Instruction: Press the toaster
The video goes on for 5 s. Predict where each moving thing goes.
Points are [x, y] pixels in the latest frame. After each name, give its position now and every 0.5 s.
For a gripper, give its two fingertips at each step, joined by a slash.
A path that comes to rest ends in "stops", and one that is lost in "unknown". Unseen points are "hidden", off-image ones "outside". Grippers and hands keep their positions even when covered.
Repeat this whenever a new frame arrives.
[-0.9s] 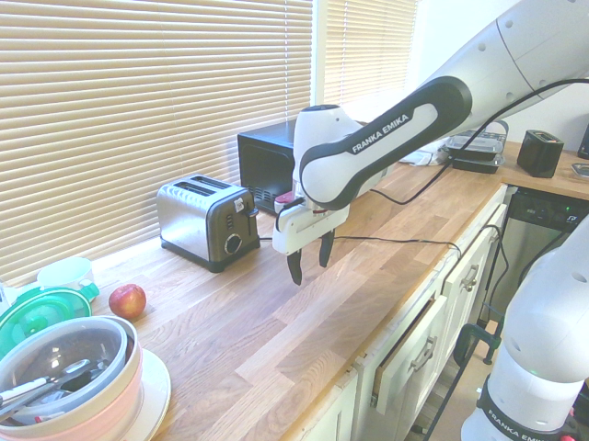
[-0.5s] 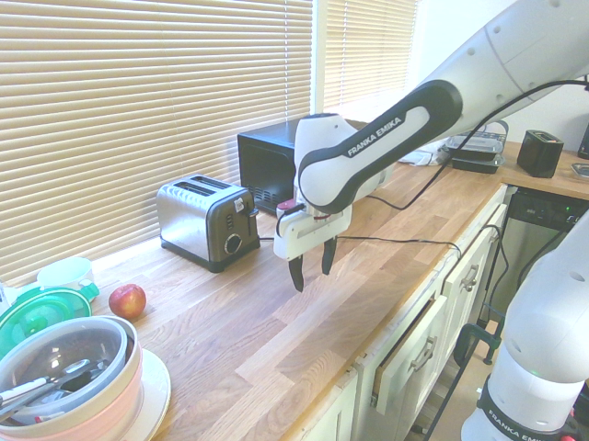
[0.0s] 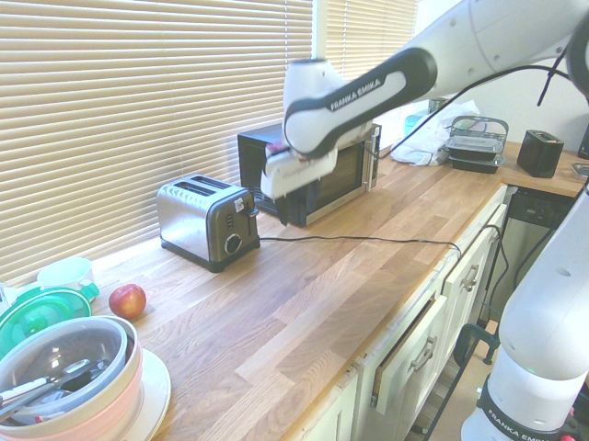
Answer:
black toaster lever: [253, 212] [253, 212] [253, 212] [253, 212] [253, 212] [253, 212] [253, 213] [254, 218] [254, 223] [254, 228] [254, 230]
white gripper with black fingers: [284, 225]/[311, 209] [239, 229]/[268, 210] [233, 214]/[260, 199] [233, 205]/[257, 192] [238, 210]/[259, 199] [246, 213]/[255, 207] [249, 215]/[253, 212] [250, 219]/[253, 216] [250, 225]/[253, 222] [250, 231]/[253, 228] [250, 231]/[253, 228]

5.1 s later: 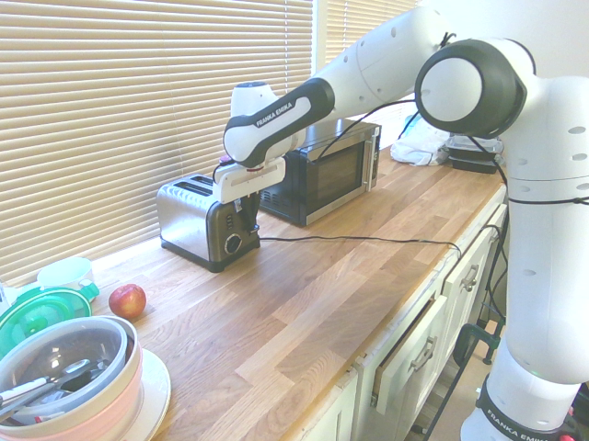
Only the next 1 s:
white gripper with black fingers: [250, 229]/[253, 226] [264, 208]/[267, 206] [283, 243]/[286, 241]

